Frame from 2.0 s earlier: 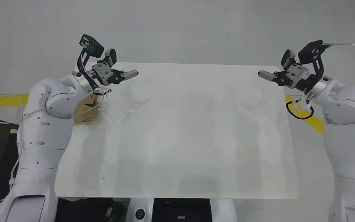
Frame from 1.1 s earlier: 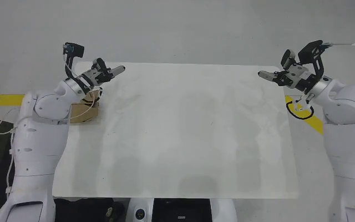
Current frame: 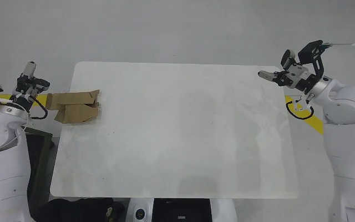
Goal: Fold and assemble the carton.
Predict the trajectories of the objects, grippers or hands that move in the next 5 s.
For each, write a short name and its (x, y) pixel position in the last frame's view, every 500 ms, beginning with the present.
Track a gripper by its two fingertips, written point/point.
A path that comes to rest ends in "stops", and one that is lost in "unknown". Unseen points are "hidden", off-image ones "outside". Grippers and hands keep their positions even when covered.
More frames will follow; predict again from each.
brown cardboard carton: (75, 106) (75, 106) (75, 106) (75, 106) (75, 106) (75, 106) (75, 103) (80, 91) (100, 87) (134, 102) (160, 112)
robot's left gripper: (43, 80)/(31, 62) (26, 96)/(18, 73) (38, 114)/(42, 94) (42, 115)/(42, 95) (55, 124)/(49, 103) (61, 114)/(49, 92) (52, 99)/(51, 98) (47, 79)/(47, 79) (78, 54)/(78, 53) (135, 65)/(135, 65) (173, 80)/(174, 80)

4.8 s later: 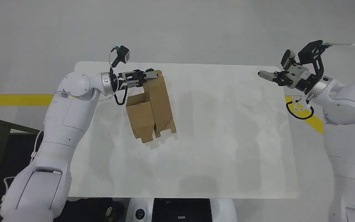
brown cardboard carton: (151, 109) (172, 116) (173, 117) (173, 117) (173, 117) (175, 116) (184, 114) (195, 113) (198, 115) (199, 117) (200, 113)
robot's left gripper: (159, 75)/(159, 75) (188, 85)/(188, 85) (189, 85)/(189, 85) (189, 85)/(189, 85) (189, 85)/(189, 85) (190, 85)/(190, 85) (199, 82)/(199, 82) (215, 82)/(215, 82) (218, 84)/(218, 84) (219, 85)/(219, 85) (212, 76)/(218, 72)
robot's right gripper: (258, 74)/(281, 54) (258, 74)/(281, 54) (258, 74)/(281, 54) (258, 74)/(281, 54) (258, 74)/(281, 54) (253, 78)/(272, 60) (237, 88)/(238, 78) (221, 107)/(217, 95) (210, 113)/(207, 101) (201, 111)/(201, 109) (203, 107)/(203, 107)

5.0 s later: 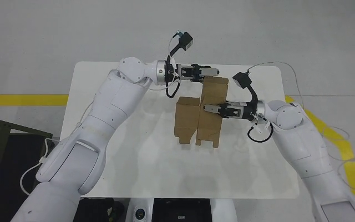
brown cardboard carton: (200, 113) (216, 94) (221, 89) (222, 89) (216, 101) (209, 112) (206, 119) (204, 119) (207, 105) (210, 97) (209, 96)
robot's left gripper: (212, 76)/(218, 72) (193, 84)/(199, 83) (198, 94)/(202, 94) (202, 95)/(202, 95) (195, 103)/(195, 103) (190, 115)/(190, 115) (185, 119)/(185, 119) (182, 121)/(182, 121) (174, 107)/(176, 101) (180, 105)/(179, 96) (180, 99)/(177, 90)
robot's right gripper: (203, 107)/(203, 107) (219, 87)/(219, 86) (224, 81)/(224, 81) (226, 81)/(225, 81) (243, 85)/(238, 84) (234, 99)/(232, 98) (230, 108)/(228, 107) (225, 113)/(225, 113) (231, 101)/(231, 101) (231, 93)/(231, 93) (230, 94)/(230, 94)

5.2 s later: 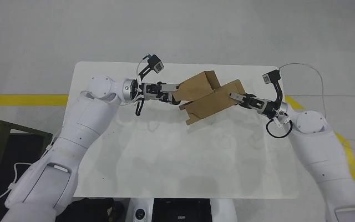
brown cardboard carton: (208, 97) (206, 97) (206, 97) (198, 99) (191, 101) (191, 109) (195, 111) (200, 112) (205, 113) (206, 115) (206, 116)
robot's left gripper: (182, 98)/(177, 87) (184, 96)/(183, 84) (186, 95)/(187, 88) (186, 93)/(186, 92) (185, 95)/(186, 95) (188, 106)/(188, 106) (192, 109)/(192, 109) (194, 110)/(194, 110) (193, 111)/(193, 111) (194, 113)/(194, 113) (192, 114)/(195, 116)
robot's right gripper: (229, 94)/(229, 94) (228, 94)/(228, 94) (228, 94)/(227, 94) (227, 94)/(227, 94) (244, 93)/(240, 92) (229, 109)/(217, 105) (218, 112)/(208, 108) (215, 113)/(206, 109) (208, 109)/(203, 108) (201, 114)/(198, 113) (200, 113)/(200, 113)

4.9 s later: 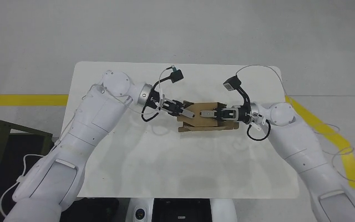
brown cardboard carton: (206, 117) (209, 114) (209, 111) (207, 110) (206, 113) (206, 116) (208, 110) (213, 99) (211, 96) (213, 96) (219, 95)
robot's left gripper: (193, 116)/(195, 117) (190, 110)/(193, 111) (200, 110)/(197, 108) (204, 113)/(206, 113) (197, 106)/(199, 104) (191, 104)/(193, 101) (193, 108)/(195, 106) (196, 114)/(201, 113) (199, 117)/(204, 116) (199, 116)/(204, 114) (185, 102)/(192, 100)
robot's right gripper: (199, 114)/(199, 114) (203, 110)/(202, 110) (202, 107)/(202, 107) (200, 107)/(200, 107) (205, 105)/(205, 105) (198, 115)/(198, 115) (204, 106)/(204, 106) (208, 94)/(208, 94) (206, 92)/(206, 92) (205, 93)/(205, 93) (219, 87)/(219, 87)

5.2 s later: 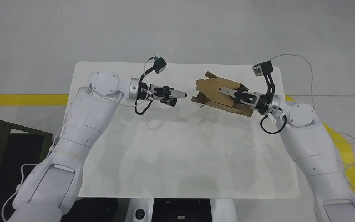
brown cardboard carton: (221, 95) (214, 99) (211, 99) (208, 101) (206, 102) (209, 97) (214, 91) (210, 98) (209, 100) (209, 104) (206, 114)
robot's left gripper: (177, 100)/(186, 95) (171, 101)/(184, 96) (176, 105)/(189, 100) (178, 104)/(191, 99) (178, 104)/(190, 99) (178, 104)/(190, 98) (179, 110)/(192, 105) (179, 108)/(192, 103) (180, 110)/(193, 105) (174, 102)/(186, 95) (174, 105)/(186, 99)
robot's right gripper: (219, 89)/(219, 89) (210, 94)/(210, 94) (205, 94)/(205, 94) (201, 99)/(200, 99) (199, 101)/(199, 101) (202, 96)/(202, 96) (213, 84)/(212, 84) (201, 97)/(201, 97) (200, 98)/(200, 98) (206, 101)/(206, 101) (198, 112)/(198, 112)

